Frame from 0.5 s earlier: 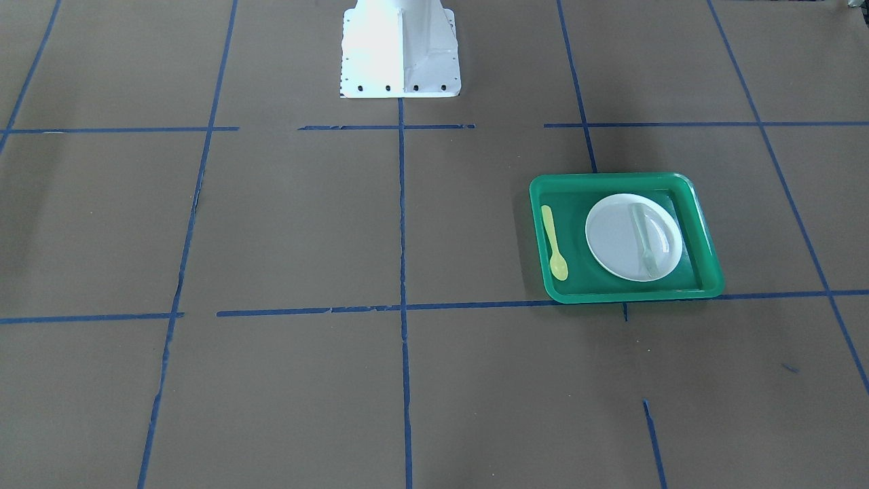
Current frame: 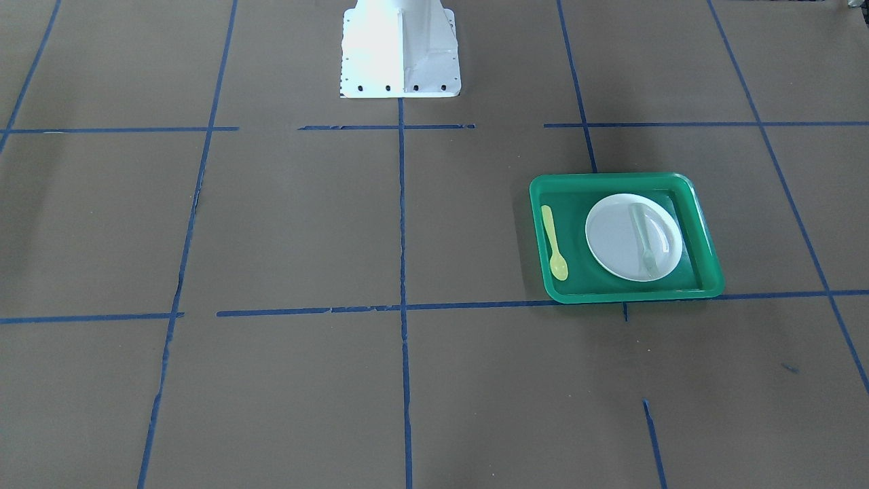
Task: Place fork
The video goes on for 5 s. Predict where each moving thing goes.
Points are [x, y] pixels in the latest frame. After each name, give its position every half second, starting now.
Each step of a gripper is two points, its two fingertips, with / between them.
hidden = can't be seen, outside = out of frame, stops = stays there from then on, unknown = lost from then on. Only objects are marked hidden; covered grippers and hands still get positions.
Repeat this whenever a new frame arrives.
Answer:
black robot gripper: outside outside outside [663, 225]/[711, 227] [648, 226]/[696, 228] [633, 226]/[680, 229] [622, 227]/[667, 230] [623, 228]/[663, 229] [625, 229]/[659, 228] [627, 227]/[649, 227] [628, 224]/[639, 226]

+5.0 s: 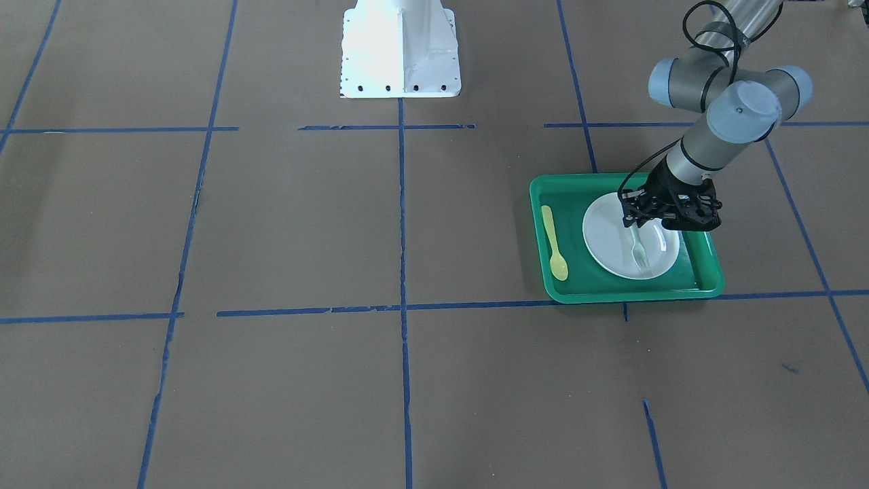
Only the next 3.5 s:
pale green plastic fork: [635, 236] [660, 236] [685, 236] [692, 238] [684, 240] stops
black robot gripper: [629, 224]/[638, 225] [653, 223]/[663, 224] [677, 222]/[687, 223] [682, 218]/[704, 219] [672, 212]/[713, 213] outside outside outside

